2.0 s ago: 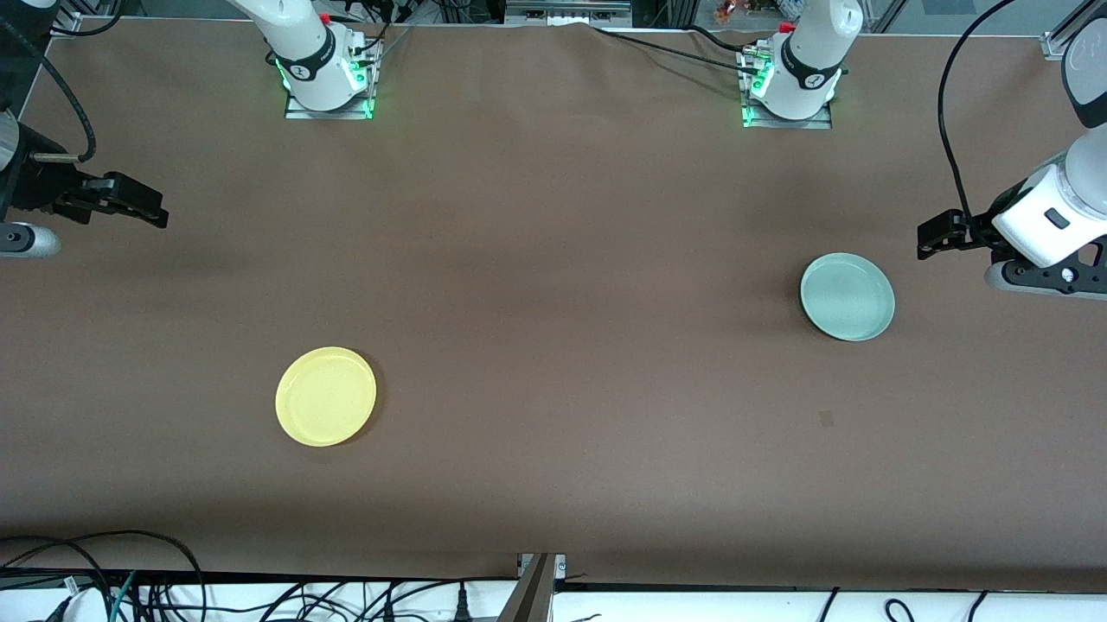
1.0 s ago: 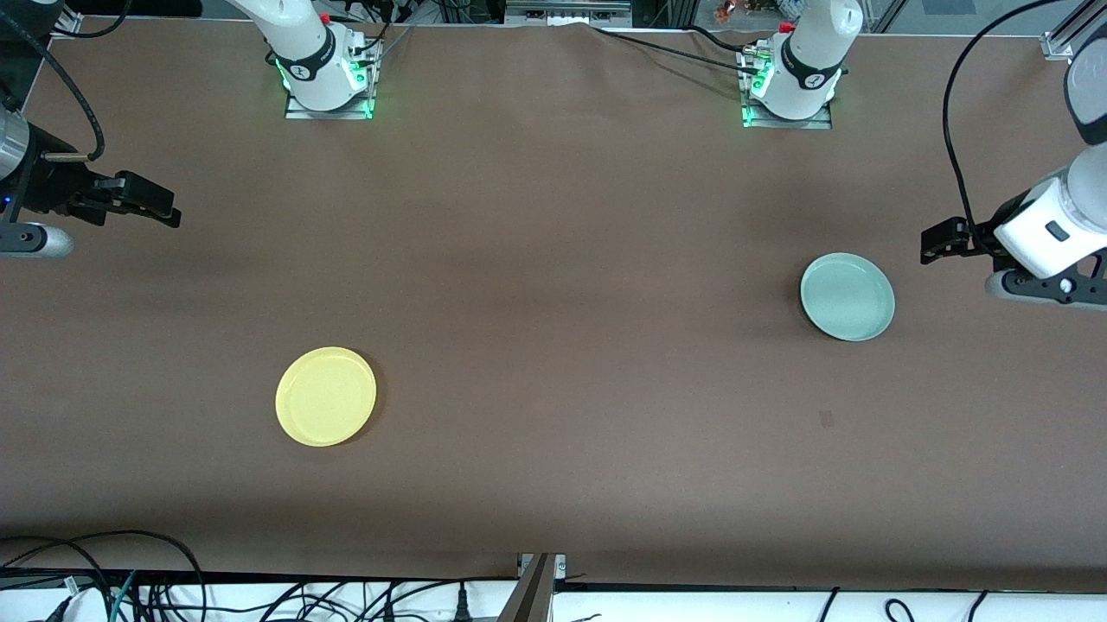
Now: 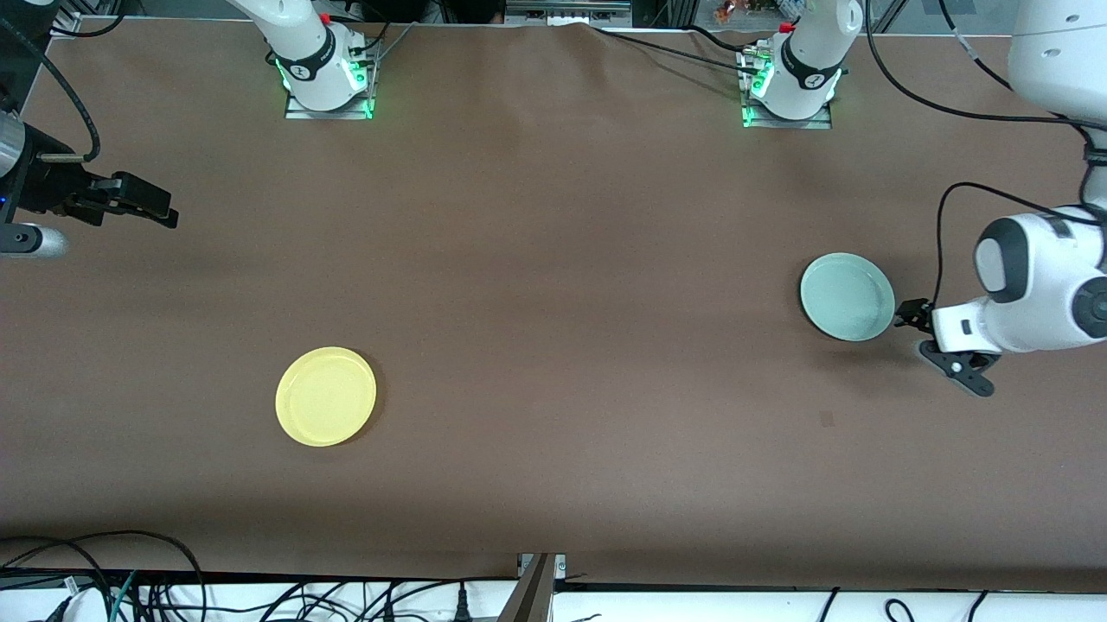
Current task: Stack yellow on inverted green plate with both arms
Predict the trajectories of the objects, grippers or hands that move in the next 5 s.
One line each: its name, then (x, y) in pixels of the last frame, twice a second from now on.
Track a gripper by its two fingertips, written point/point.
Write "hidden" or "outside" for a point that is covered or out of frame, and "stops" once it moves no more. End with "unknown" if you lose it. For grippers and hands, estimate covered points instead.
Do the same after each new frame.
pale green plate: (848, 297) (848, 297) (850, 300) (853, 307) (860, 323) (841, 342) (804, 328) (730, 313) (685, 302) (662, 299) (631, 294)
robot's left gripper: (900, 322)/(941, 351) (876, 311)/(909, 341) (872, 316)/(896, 340) (885, 330)/(887, 333) (902, 352)/(904, 354) (888, 372)/(890, 374) (829, 352)/(831, 354) (739, 309)/(740, 310) (684, 292)/(685, 291) (660, 287)/(661, 287) (623, 271)/(624, 271)

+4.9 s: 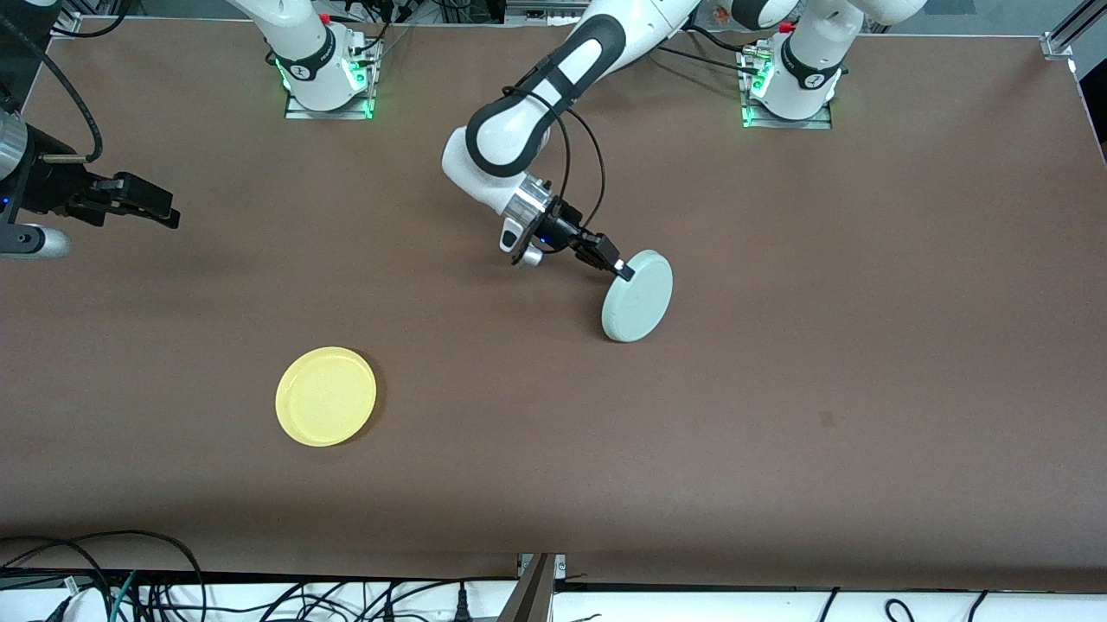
pale green plate: (637, 295) (615, 291) stops
yellow plate: (325, 396) (325, 396) (325, 396) (325, 396) (325, 396) (325, 396) (325, 396) (325, 396) (328, 398) (361, 402) (447, 392)
robot's left gripper: (632, 277)/(633, 277) (587, 262)/(597, 261) (517, 241)/(552, 248) (597, 305)/(650, 305) (748, 346)/(815, 343) (848, 334)/(920, 332) (904, 288)/(978, 289) (926, 241)/(995, 241) (917, 228)/(984, 229) stops
robot's right gripper: (105, 219)/(174, 221) (106, 219)/(174, 221) (116, 230)/(182, 233) (139, 273)/(202, 276) (192, 337)/(247, 335) (216, 366)/(266, 361) (246, 380)/(291, 376) (265, 389)/(295, 386) (279, 391)/(282, 391) (299, 401)/(300, 402) (417, 377)/(418, 377)

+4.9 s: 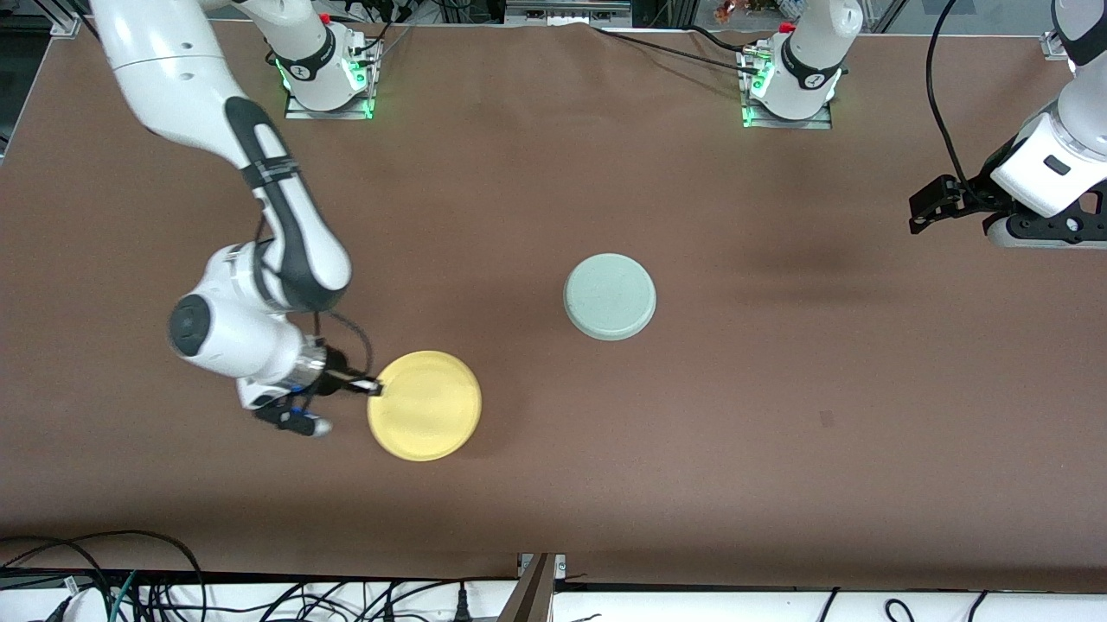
yellow plate: (424, 406) (508, 354) (591, 303) (615, 271) (614, 279) (611, 289) stops
robot's left gripper: (914, 227)/(981, 229) (905, 226)/(972, 229) (905, 226)/(972, 229) (903, 226)/(971, 229) (899, 225)/(967, 229) (899, 225)/(967, 229) (899, 225)/(967, 229) (899, 225)/(967, 229) (899, 225)/(967, 229) (889, 224)/(957, 229) (890, 230)/(959, 235)
robot's right gripper: (376, 390)/(377, 391) (513, 325)/(514, 325) (546, 284)/(547, 285) (575, 250)/(576, 251) (571, 263)/(572, 264) (566, 270)/(568, 271) (556, 267)/(578, 276) (509, 276)/(548, 297) (411, 307)/(449, 336) (284, 292)/(323, 326) (188, 269)/(230, 305)

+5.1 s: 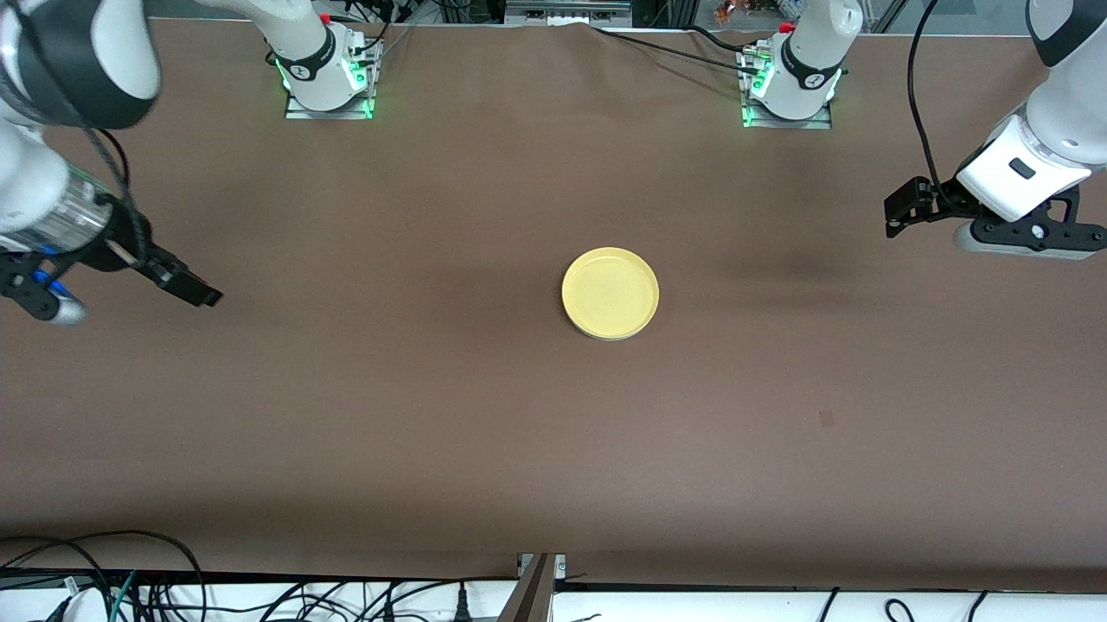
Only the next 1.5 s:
robot's right gripper: (169, 263)/(212, 297) (121, 215)/(178, 230) (125, 178)/(186, 181) (146, 177)/(211, 174)

